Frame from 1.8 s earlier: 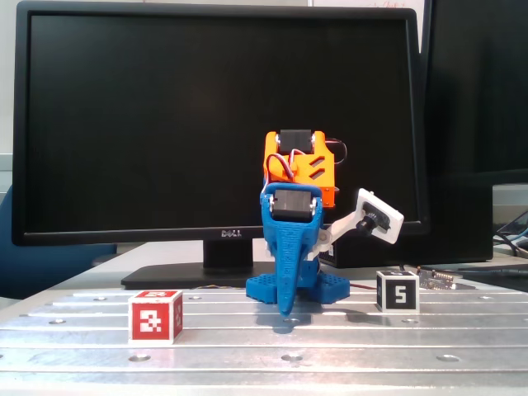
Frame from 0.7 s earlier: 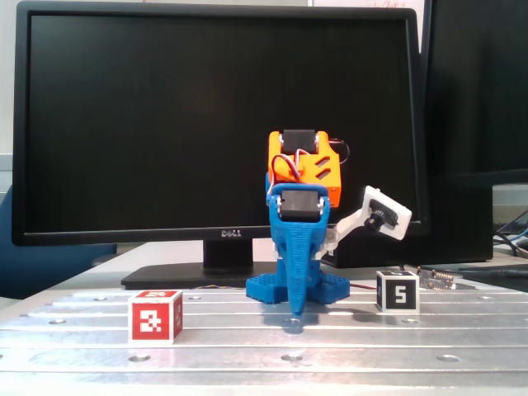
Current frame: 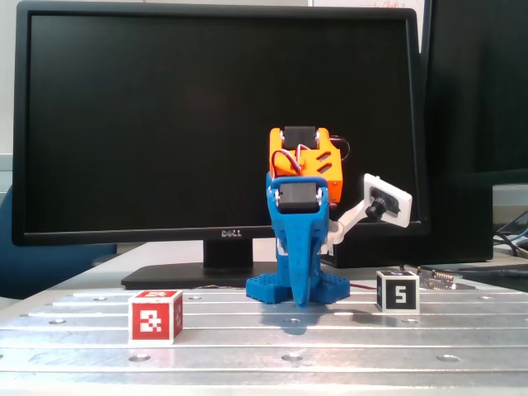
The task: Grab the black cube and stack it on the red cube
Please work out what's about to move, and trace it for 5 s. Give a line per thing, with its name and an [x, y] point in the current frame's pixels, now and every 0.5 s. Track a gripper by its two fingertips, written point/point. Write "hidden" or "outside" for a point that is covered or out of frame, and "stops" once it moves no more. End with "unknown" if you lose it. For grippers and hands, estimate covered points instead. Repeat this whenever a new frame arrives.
blue gripper: [301, 305]/[300, 303] [306, 257]/[305, 254] [351, 230]/[349, 228] [402, 249]/[399, 247] [398, 263]/[395, 260] [392, 260]/[390, 257] [393, 257]/[391, 255] [393, 259]/[390, 256] [399, 264]/[392, 259] [405, 265]/[392, 260] [409, 265]/[391, 260]

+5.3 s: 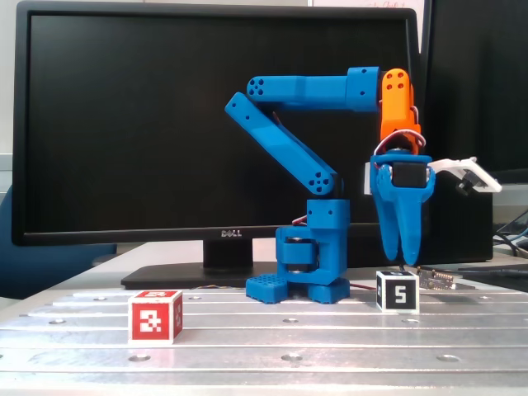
black cube with white 5: [398, 292] [398, 292] [397, 291] [396, 290] [396, 290] [395, 290] [396, 285] [397, 265] [379, 268] [295, 264] [210, 247]
blue gripper: [411, 265]/[391, 260] [401, 277]/[383, 269] [401, 287]/[385, 279] [403, 297]/[389, 290] [401, 299]/[389, 290] [401, 299]/[389, 290] [401, 295]/[389, 286] [403, 273]/[389, 266] [384, 281]/[371, 271] [297, 278]/[295, 266] [208, 260]/[214, 250]

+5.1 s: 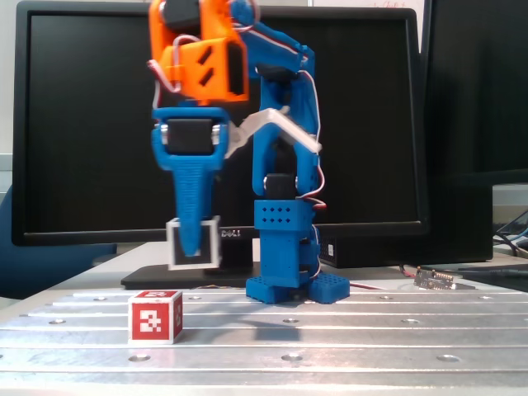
black cube with white 5: [193, 243] [181, 251] [169, 258] [157, 265] [157, 268] [157, 270] [156, 270] stops
blue gripper: [190, 256]/[197, 247] [176, 263]/[186, 254] [163, 269]/[176, 260] [149, 276]/[165, 267] [149, 280]/[164, 270] [149, 282]/[164, 272] stops

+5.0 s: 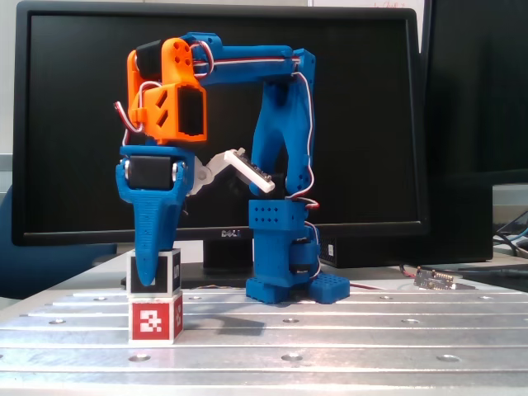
blue gripper: [146, 285]/[161, 275] [148, 287]/[163, 276] [150, 285]/[164, 274] [153, 281]/[166, 271] [168, 256]/[179, 249] [187, 226]/[194, 222] [211, 218]/[216, 216] [243, 244]/[247, 241] [276, 270]/[277, 267] [294, 294]/[294, 291] [290, 308]/[290, 305]

